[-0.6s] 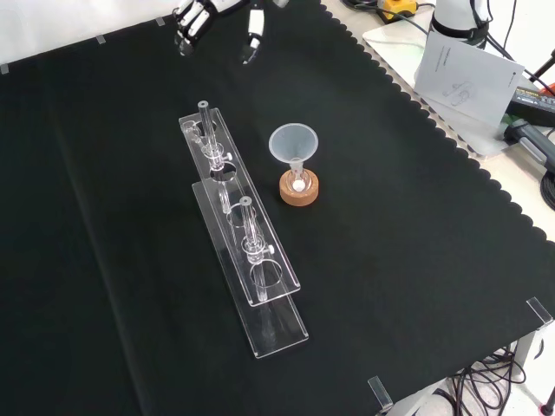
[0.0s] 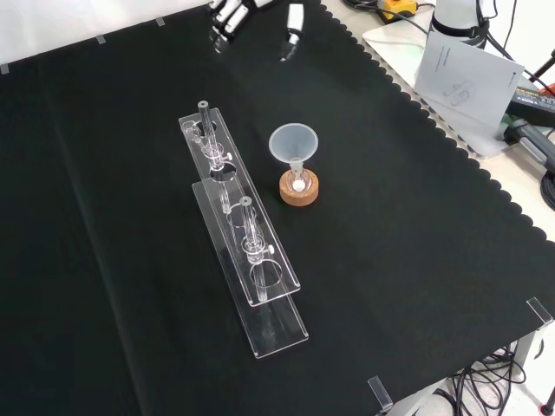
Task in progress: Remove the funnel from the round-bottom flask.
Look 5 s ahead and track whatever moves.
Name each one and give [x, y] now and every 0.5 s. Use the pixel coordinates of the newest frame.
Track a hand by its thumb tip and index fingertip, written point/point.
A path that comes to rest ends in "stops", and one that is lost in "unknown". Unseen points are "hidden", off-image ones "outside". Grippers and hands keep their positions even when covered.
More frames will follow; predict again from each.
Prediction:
white five-fingered robot hand: [284, 59]/[219, 50] [308, 70]/[239, 67] [333, 80]/[259, 83] [343, 100]/[268, 109] [346, 117]/[274, 131] [346, 131]/[275, 150] [339, 141]/[269, 163] [334, 144]/[265, 166] [333, 148]/[267, 170] [330, 148]/[268, 167] [328, 145]/[267, 158]

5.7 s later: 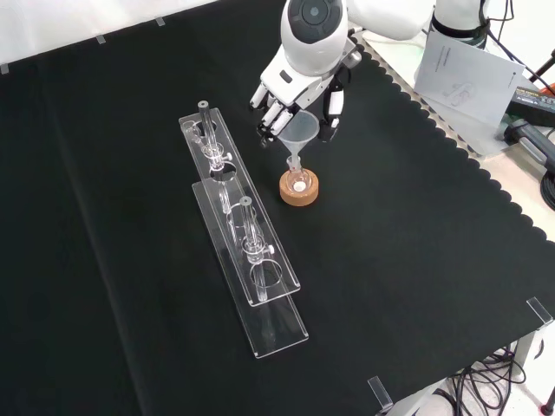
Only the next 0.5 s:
translucent plastic funnel: [296, 133] [298, 115]
white five-fingered robot hand: [325, 140]/[265, 145] [328, 123]/[267, 124]

